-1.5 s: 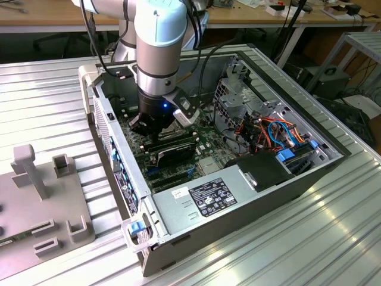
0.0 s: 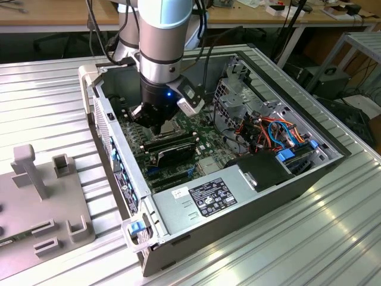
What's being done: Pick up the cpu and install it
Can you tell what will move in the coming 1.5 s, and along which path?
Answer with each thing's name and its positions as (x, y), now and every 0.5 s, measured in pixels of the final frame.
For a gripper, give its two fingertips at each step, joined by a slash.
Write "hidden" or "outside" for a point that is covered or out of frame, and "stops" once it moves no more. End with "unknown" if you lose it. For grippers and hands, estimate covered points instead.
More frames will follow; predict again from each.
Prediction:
gripper: (158, 131)/(157, 131) (168, 129)/(168, 129) (167, 127)/(167, 127) (166, 124)/(166, 124)

